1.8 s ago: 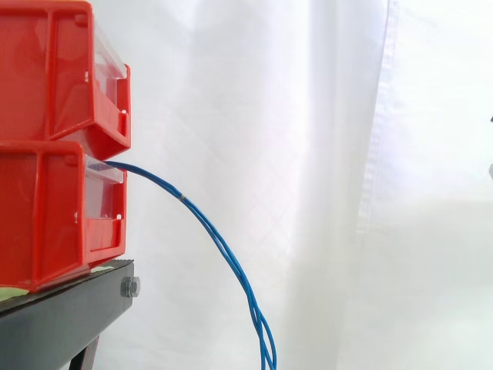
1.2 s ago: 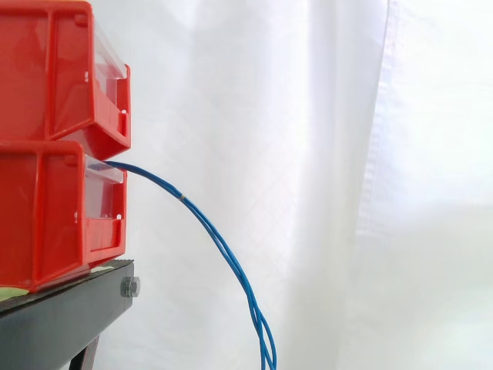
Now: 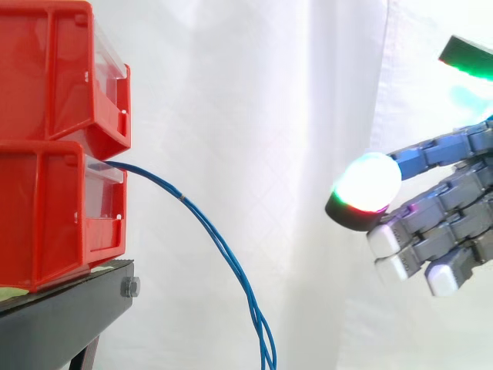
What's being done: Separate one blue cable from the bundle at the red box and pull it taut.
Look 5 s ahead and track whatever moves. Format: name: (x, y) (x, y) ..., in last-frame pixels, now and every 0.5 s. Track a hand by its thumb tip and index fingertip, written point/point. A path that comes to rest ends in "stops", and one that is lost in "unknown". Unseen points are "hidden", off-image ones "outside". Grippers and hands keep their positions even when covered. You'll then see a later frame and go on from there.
five-fingered robot hand: (464, 86)/(365, 182) (412, 125)/(323, 204) (360, 160)/(280, 227) (310, 182)/(234, 254) (267, 199)/(191, 276) (251, 195)/(162, 282) (244, 188)/(149, 280) (242, 187)/(160, 263) (240, 183)/(164, 249) (241, 194)/(167, 257) (241, 207)/(170, 266)

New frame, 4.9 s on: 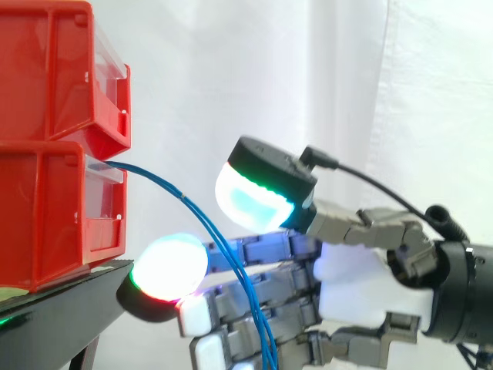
single blue cable: (220, 237) (219, 237) (219, 237) (219, 237) (222, 237) (225, 235) (229, 233) (233, 231) (240, 224) (246, 219) (255, 216)
tied pair of blue cables: (217, 239) (217, 239) (217, 239) (217, 239) (219, 238) (223, 237) (226, 235) (231, 232) (238, 226) (244, 220) (252, 216)
five-fingered robot hand: (241, 207)/(169, 267) (240, 207)/(170, 266) (240, 207)/(171, 265) (239, 198)/(173, 251) (239, 191)/(175, 238) (240, 187)/(178, 228) (237, 195)/(180, 226) (244, 178)/(184, 223) (245, 184)/(194, 214) (245, 191)/(202, 208) (249, 186)/(209, 204)

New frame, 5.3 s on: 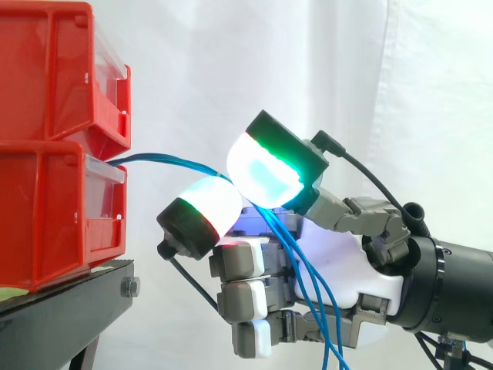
single blue cable: (264, 212) (263, 214) (262, 217) (260, 219) (262, 214) (259, 209) (273, 194) (267, 202) (252, 219) (252, 221) (256, 222)
tied pair of blue cables: (261, 212) (260, 215) (258, 218) (257, 220) (258, 216) (256, 210) (270, 199) (263, 205) (247, 220) (248, 223) (250, 225)
five-fingered robot hand: (253, 181)/(217, 201) (255, 194)/(217, 205) (257, 207)/(217, 209) (260, 220)/(217, 213) (243, 156)/(216, 209) (246, 176)/(216, 202) (263, 143)/(214, 189) (243, 146)/(214, 196) (238, 182)/(216, 220) (238, 171)/(219, 229) (232, 189)/(219, 226)

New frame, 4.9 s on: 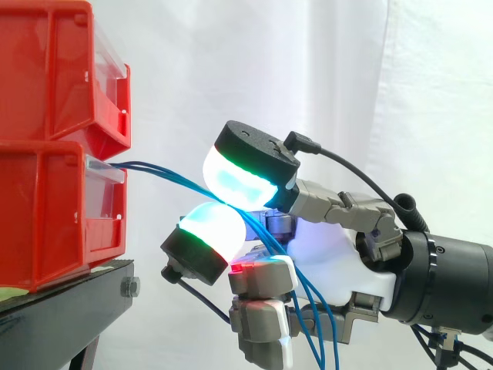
single blue cable: (255, 223) (259, 220) (254, 223) (245, 226) (239, 230) (234, 234) (231, 235) (238, 233) (246, 230) (250, 229) (253, 229)
tied pair of blue cables: (250, 225) (254, 223) (247, 225) (238, 228) (232, 231) (227, 234) (224, 236) (226, 237) (233, 234) (230, 237) (230, 240)
five-fingered robot hand: (230, 188)/(219, 227) (240, 193)/(219, 222) (237, 194)/(213, 223) (232, 194)/(205, 226) (232, 200)/(202, 231) (235, 210)/(202, 236) (243, 226)/(204, 237) (253, 234)/(213, 241) (252, 221)/(219, 240) (253, 230)/(220, 238) (271, 248)/(222, 237)

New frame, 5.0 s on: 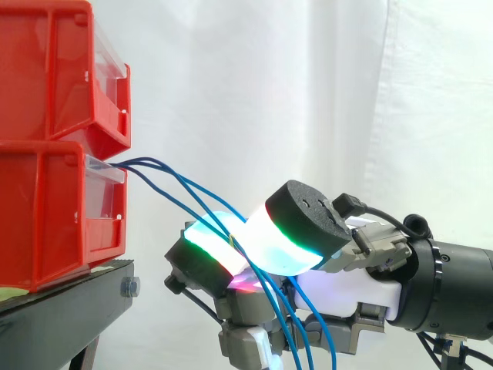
single blue cable: (253, 229) (261, 225) (266, 217) (255, 220) (257, 219) (257, 218) (263, 217) (269, 216) (296, 215) (327, 198) (356, 151)
tied pair of blue cables: (230, 240) (232, 240) (217, 238) (208, 243) (210, 242) (212, 242) (217, 239) (222, 237) (233, 233) (203, 245) (169, 252)
five-fingered robot hand: (271, 248)/(222, 237) (271, 247)/(223, 230) (276, 225)/(226, 220) (256, 178)/(219, 223) (246, 186)/(221, 220) (246, 186)/(222, 219) (243, 177)/(224, 215) (251, 179)/(235, 216) (293, 191)/(280, 231) (328, 178)/(315, 221) (348, 126)/(332, 165)

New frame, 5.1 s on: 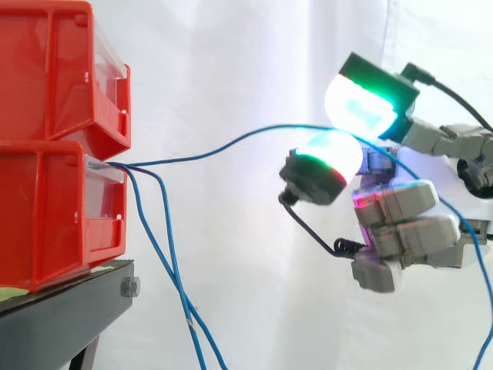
single blue cable: (362, 140) (360, 135) (337, 139) (324, 159) (314, 184) (319, 182) (324, 176) (326, 180) (325, 186) (320, 192) (317, 194)
five-fingered robot hand: (351, 115)/(335, 153) (347, 108)/(331, 144) (340, 121)/(323, 158) (335, 146)/(317, 182) (331, 173)/(311, 210) (336, 172)/(317, 206) (340, 167)/(322, 199) (344, 173)/(328, 203) (347, 181)/(332, 212) (348, 188)/(332, 221) (348, 190)/(333, 225)

